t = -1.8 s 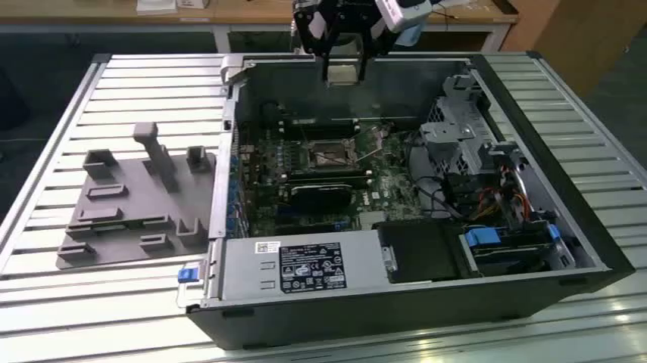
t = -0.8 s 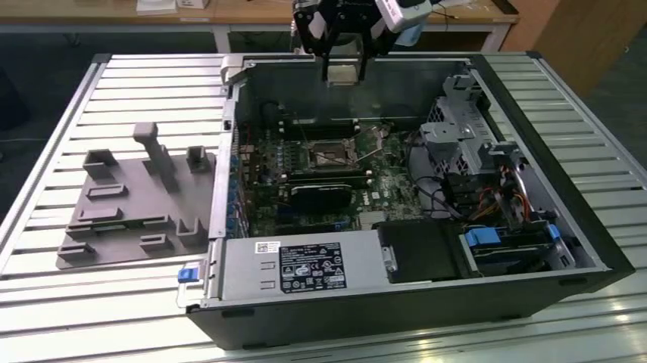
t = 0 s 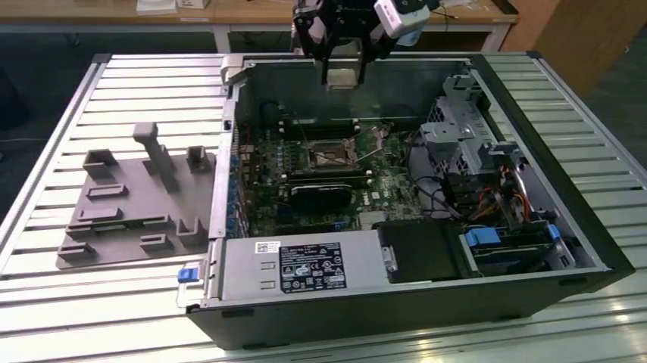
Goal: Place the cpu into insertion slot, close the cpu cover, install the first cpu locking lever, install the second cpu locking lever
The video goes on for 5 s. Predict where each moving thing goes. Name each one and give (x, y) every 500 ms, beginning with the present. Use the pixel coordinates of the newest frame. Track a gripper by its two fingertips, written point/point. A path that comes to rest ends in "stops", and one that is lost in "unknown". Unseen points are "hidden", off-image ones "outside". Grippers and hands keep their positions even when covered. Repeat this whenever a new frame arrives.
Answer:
silver CPU chip: (342, 78) (341, 84) (340, 89) (340, 94) (340, 98) (339, 103) (339, 107) (338, 112) (337, 116) (337, 120) (337, 124)
gripper: (356, 88)/(327, 88) (355, 93)/(326, 93) (355, 98)/(326, 98) (354, 102)/(326, 102) (353, 107)/(325, 107) (352, 111)/(325, 111) (352, 115)/(325, 116) (351, 120)/(324, 120) (350, 124)/(324, 124) (350, 127)/(324, 128) (349, 130)/(323, 131)

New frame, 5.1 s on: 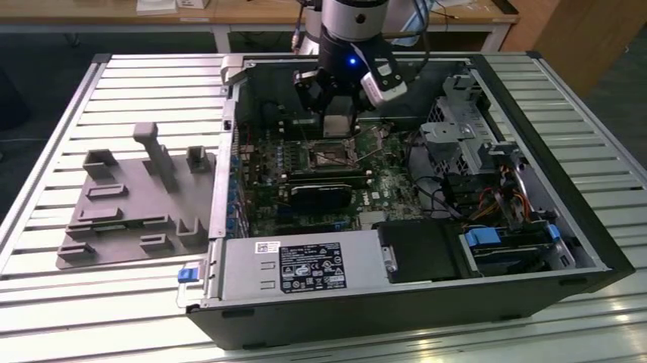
silver CPU chip: (337, 125) (336, 128) (335, 131) (335, 133) (335, 135) (336, 137) stops
gripper: (349, 131)/(323, 131) (348, 134)/(323, 134) (347, 137)/(322, 137) (347, 140)/(322, 139) (348, 142)/(323, 140) (348, 144)/(324, 141) (349, 146)/(325, 141) (349, 148)/(326, 141) stops

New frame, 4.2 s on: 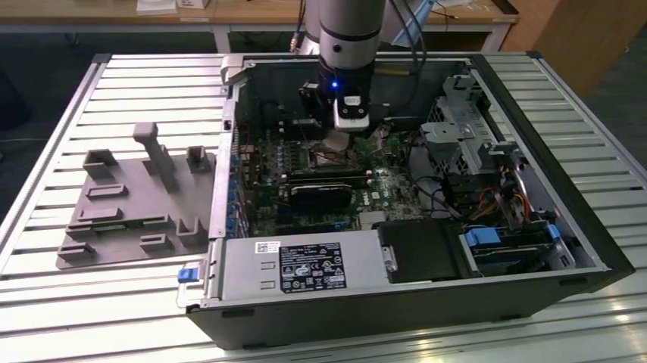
gripper: (350, 150)/(327, 141) (350, 151)/(329, 141) (350, 153)/(330, 141) (350, 154)/(331, 141) (350, 156)/(332, 142) (346, 157)/(330, 142) (345, 158)/(329, 143) stops

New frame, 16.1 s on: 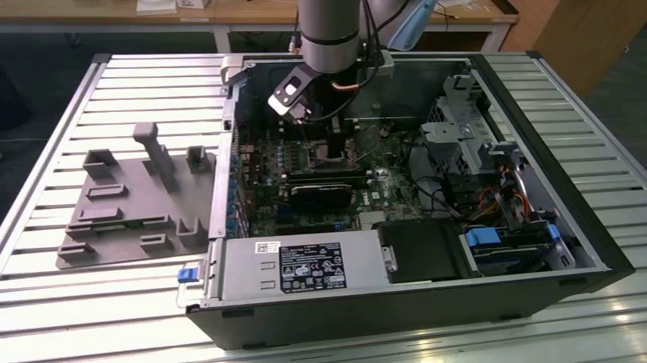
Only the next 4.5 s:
gripper: (334, 160)/(331, 140) (335, 159)/(331, 138) (335, 157)/(331, 136) (335, 155)/(332, 134) (336, 152)/(332, 131) (336, 149)/(332, 128) (336, 147)/(333, 126) (336, 147)/(333, 126) (336, 146)/(333, 128) (335, 142)/(334, 133)

